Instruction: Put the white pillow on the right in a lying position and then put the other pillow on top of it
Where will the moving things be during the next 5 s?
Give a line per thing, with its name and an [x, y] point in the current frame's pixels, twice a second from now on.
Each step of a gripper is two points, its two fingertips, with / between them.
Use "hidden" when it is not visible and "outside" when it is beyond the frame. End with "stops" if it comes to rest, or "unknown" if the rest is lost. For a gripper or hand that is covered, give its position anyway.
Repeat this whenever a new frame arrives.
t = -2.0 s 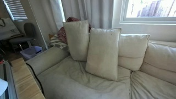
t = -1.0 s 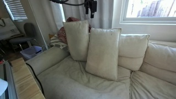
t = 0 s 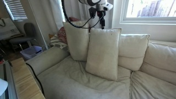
white pillow with small mark: [103, 54] [103, 54] [103, 54] [103, 54] [103, 54] [103, 54] [104, 53] [104, 51] [100, 48] [101, 47] [100, 46]
gripper: [103, 29]/[101, 24] [103, 28]/[101, 24] [99, 33]/[98, 28] [103, 34]/[101, 29] [105, 36]/[103, 33] [104, 35]/[104, 34] [104, 34]/[104, 33] [105, 31]/[105, 31] [101, 27]/[100, 26] [100, 23]/[99, 23] [101, 24]/[101, 24]

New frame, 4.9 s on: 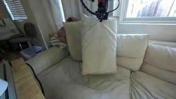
white pillow with small mark: [99, 46] [103, 48] [101, 56] [98, 59] [95, 62] [93, 66] [91, 70] stops
gripper: [101, 24]/[100, 24] [103, 23]/[103, 23] [102, 31]/[101, 31] [99, 33]/[98, 34] [89, 40]/[88, 40] [89, 42]/[83, 42] [91, 32]/[81, 31] [90, 23]/[80, 23] [85, 23]/[77, 22] [84, 23]/[79, 21] [85, 24]/[81, 21]

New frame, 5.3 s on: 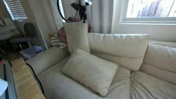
plain white pillow: [78, 41] [78, 41] [78, 41] [78, 40] [79, 39] [80, 34] [83, 26] [87, 22] [90, 24] [88, 26] [89, 29]
gripper: [85, 23]/[82, 20] [83, 23]/[83, 20] [82, 27]/[83, 24] [82, 26]/[83, 25] [83, 24]/[83, 24] [83, 16]/[83, 16] [86, 4]/[87, 3] outside outside [91, 1]/[91, 0] outside

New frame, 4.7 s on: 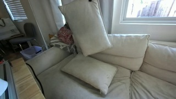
plain white pillow: [87, 27] [90, 30] [94, 34] [93, 37] [92, 41] [90, 45] [86, 49] [82, 53] [80, 54] [80, 55] [79, 59]
gripper: [91, 1]/[91, 1] outside outside [105, 10]/[103, 10] [103, 14]/[101, 14] [99, 15]/[97, 16] [84, 25]/[83, 25] [82, 29]/[79, 29] [81, 30]/[74, 30] [80, 32]/[73, 30] [78, 30]/[72, 27]

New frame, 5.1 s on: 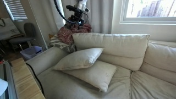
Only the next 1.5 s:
gripper: [79, 30]/[72, 26] [82, 20]/[75, 18] [86, 1]/[78, 1] outside

